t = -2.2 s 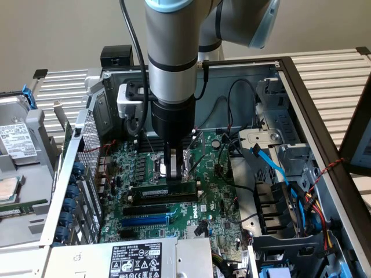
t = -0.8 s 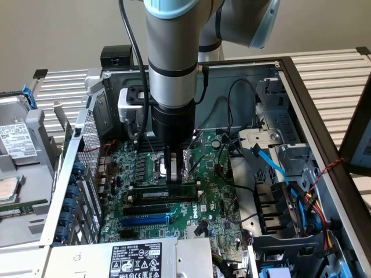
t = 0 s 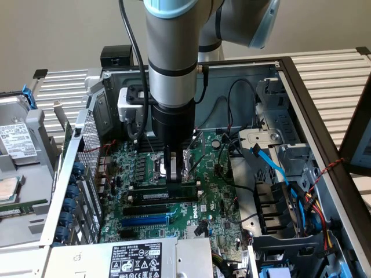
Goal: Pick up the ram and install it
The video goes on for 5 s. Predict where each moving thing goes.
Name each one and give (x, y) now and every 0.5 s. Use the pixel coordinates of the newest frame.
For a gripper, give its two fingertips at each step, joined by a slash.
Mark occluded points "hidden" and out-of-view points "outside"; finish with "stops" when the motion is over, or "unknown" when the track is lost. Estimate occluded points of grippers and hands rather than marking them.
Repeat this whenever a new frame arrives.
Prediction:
black robot gripper: (174, 190)/(174, 185) (174, 187)/(174, 182) (173, 185)/(173, 181) (173, 185)/(173, 181) (173, 185)/(173, 182) (173, 185)/(173, 182) (173, 185)/(173, 182) (175, 185)/(175, 182) (178, 185)/(178, 182) (181, 186)/(181, 183) (182, 186)/(182, 183)

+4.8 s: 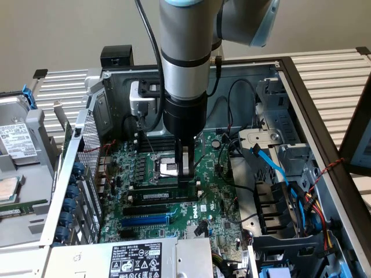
black robot gripper: (183, 186)/(183, 183) (179, 186)/(179, 183) (175, 186)/(175, 183) (171, 186)/(171, 183) (166, 186)/(166, 184) (159, 187)/(159, 184) (150, 188)/(150, 185) (146, 189)/(146, 186) (146, 189)/(146, 186) (144, 184)/(144, 181) (157, 183)/(157, 180)

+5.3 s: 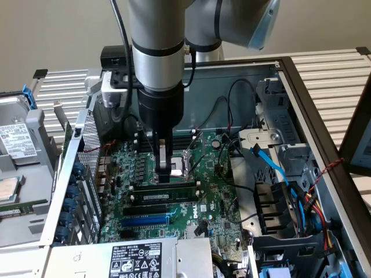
black robot gripper: (164, 182)/(164, 179) (168, 181)/(168, 178) stops

